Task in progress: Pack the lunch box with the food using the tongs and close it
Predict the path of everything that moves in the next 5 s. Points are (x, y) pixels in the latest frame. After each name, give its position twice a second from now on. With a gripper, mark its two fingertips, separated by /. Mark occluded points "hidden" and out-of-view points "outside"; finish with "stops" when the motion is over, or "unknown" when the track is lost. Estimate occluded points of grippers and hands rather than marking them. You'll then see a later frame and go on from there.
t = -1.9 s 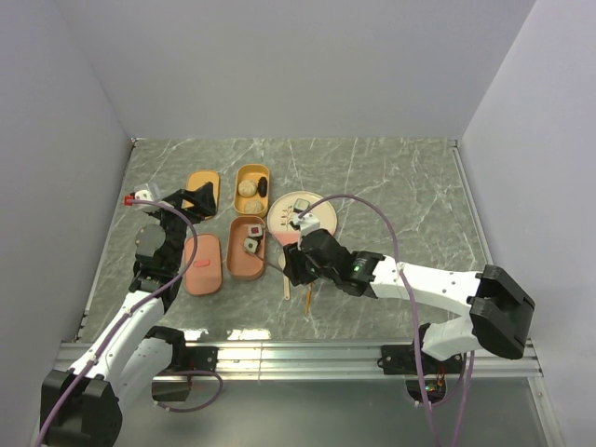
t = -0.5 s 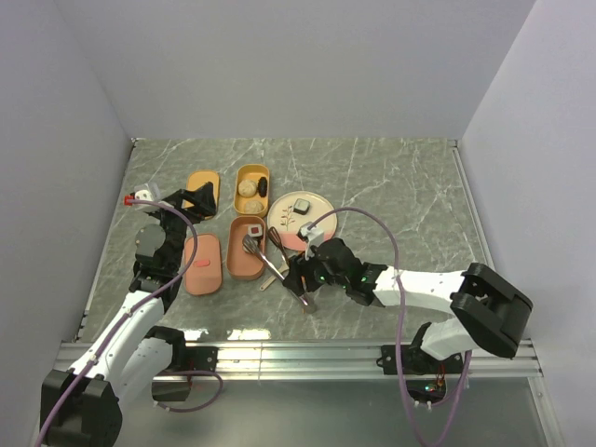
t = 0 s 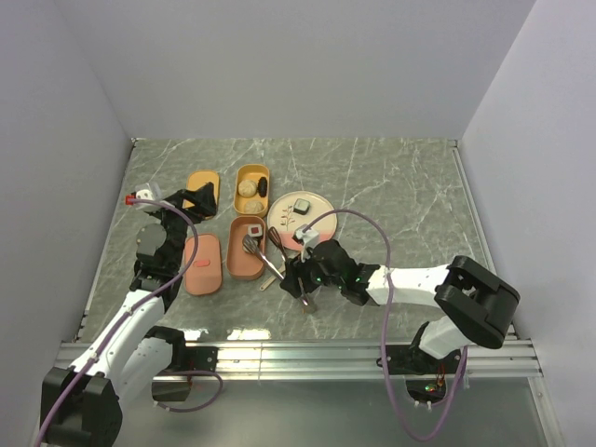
metal tongs: (280, 266) (280, 266) (280, 265) (282, 257) (302, 244) (322, 241) (323, 242) (321, 239) (314, 232) (308, 234) (293, 249)
sushi roll with pale centre: (302, 206) (302, 206) (302, 206) (302, 206) (302, 206) (302, 206) (302, 206) (302, 206) (302, 206) (293, 208) (268, 226)
robot's right gripper: (281, 284)/(295, 274) (282, 286)/(298, 275) (285, 286)/(295, 279) (286, 272)/(293, 267) (306, 257)/(314, 252) (322, 253)/(331, 251) (322, 256)/(335, 253) (319, 255)/(333, 253) (313, 246)/(324, 243) (312, 243)/(321, 241) (297, 268)/(304, 263)

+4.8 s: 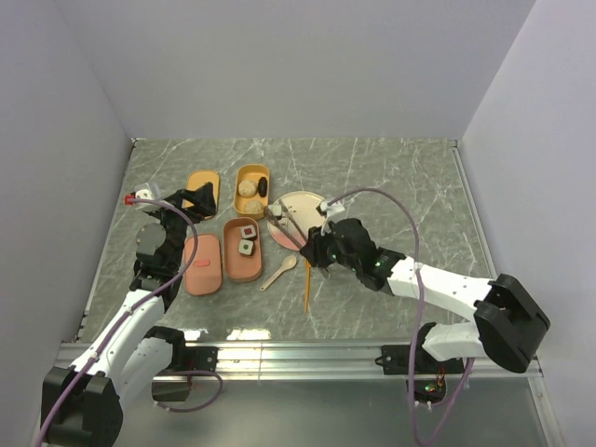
metal tongs: (298, 237) (281, 273) (281, 278) (279, 278) (277, 275) (281, 268) (290, 260) (330, 243) (363, 247) (371, 250) (364, 234)
sushi roll with pale centre: (276, 211) (251, 257) (248, 262) (247, 267) stops
robot's right gripper: (301, 250)/(309, 247) (292, 288)/(298, 282) (289, 292)/(295, 286) (288, 294)/(295, 285) (286, 294)/(295, 284) (287, 286)/(296, 277) (294, 273)/(304, 266) (331, 254)/(343, 251) (361, 256)/(375, 258) (364, 262)/(378, 266) (357, 242)/(371, 245)

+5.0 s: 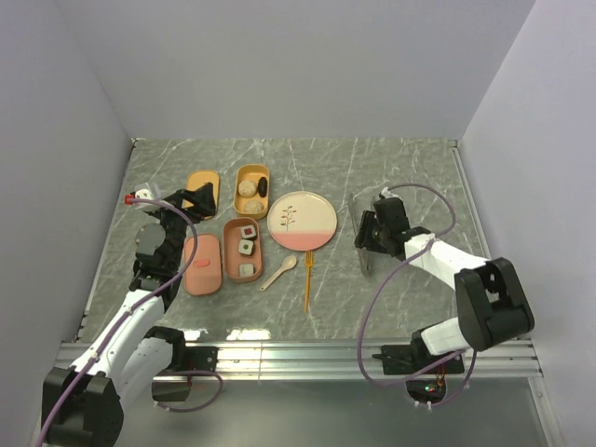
orange fork: (307, 280) (307, 280) (307, 280) (307, 280) (307, 280) (307, 280) (306, 279) (296, 266) (266, 242) (238, 234) (237, 239)
robot's right gripper: (357, 242)/(371, 245) (353, 239)/(371, 242) (357, 227)/(378, 232) (319, 244)/(333, 243) (305, 268)/(317, 267) (301, 272)/(309, 271) (302, 272)/(303, 272) (298, 259)/(299, 259) (256, 229)/(257, 229) (234, 229)/(234, 228) (234, 231)/(234, 231)

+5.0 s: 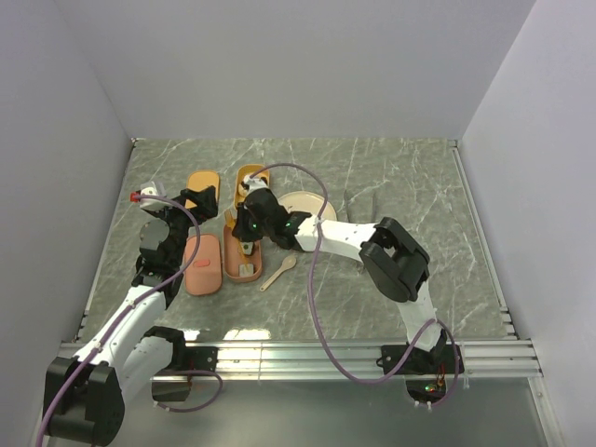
robot's right gripper: (234, 234)/(234, 234) (237, 242)/(237, 241) (232, 246)/(239, 245) (238, 248)/(250, 244) (263, 253)/(276, 250) (267, 264)/(280, 263) (271, 268)/(283, 268) (271, 272)/(284, 272) (270, 269)/(284, 268) (265, 262)/(279, 261) (271, 261)/(280, 261)

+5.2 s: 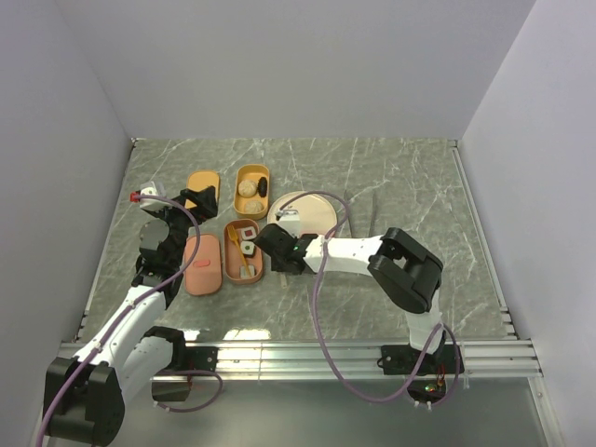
beige spoon: (281, 261) (283, 262) (274, 252) (261, 244) (246, 246) stops
robot's left gripper: (185, 194)/(212, 186) (185, 194)/(212, 186) (185, 194)/(212, 186) (184, 194)/(211, 186) (184, 194)/(211, 186) (184, 194)/(211, 186) (183, 196)/(210, 187) (181, 199)/(208, 189) (168, 222)/(195, 205) (168, 257)/(191, 240) (180, 265)/(200, 249)
robot's right gripper: (279, 263)/(286, 262) (282, 265)/(285, 265) (290, 263)/(293, 262) (257, 243)/(260, 242) (243, 247)/(245, 246) (242, 245)/(245, 244) (241, 247)/(251, 243) (240, 234)/(252, 229) (288, 154)/(300, 152) (295, 164)/(305, 162) (309, 163)/(319, 162)

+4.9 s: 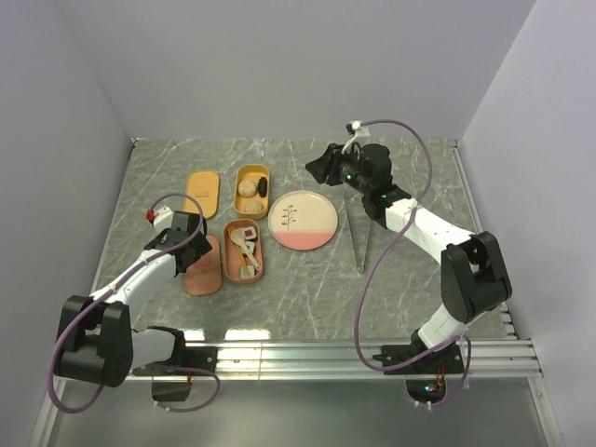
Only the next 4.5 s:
sushi roll with pale centre: (248, 272) (248, 272) (251, 270) (259, 266) (262, 265) (262, 264) (262, 264) (262, 264) hidden hidden
pink lunch box lid: (202, 264) (204, 264) (206, 262) (210, 257) (213, 250) (226, 244) (243, 239) (252, 238) stops
robot's left gripper: (177, 264)/(199, 248) (181, 277)/(197, 261) (189, 273)/(192, 270) (195, 268)/(195, 268) (194, 263)/(194, 263) (205, 254)/(205, 254) (226, 247)/(226, 247) (237, 248)/(237, 248) (235, 252)/(235, 252) (234, 254)/(234, 254)
robot's right gripper: (307, 165)/(316, 164) (310, 161)/(318, 160) (309, 163)/(317, 162) (308, 167)/(316, 167) (306, 168)/(314, 167) (306, 168)/(314, 168) (307, 172)/(314, 171) (306, 172)/(314, 172) (302, 175)/(309, 174) (289, 191)/(296, 189)

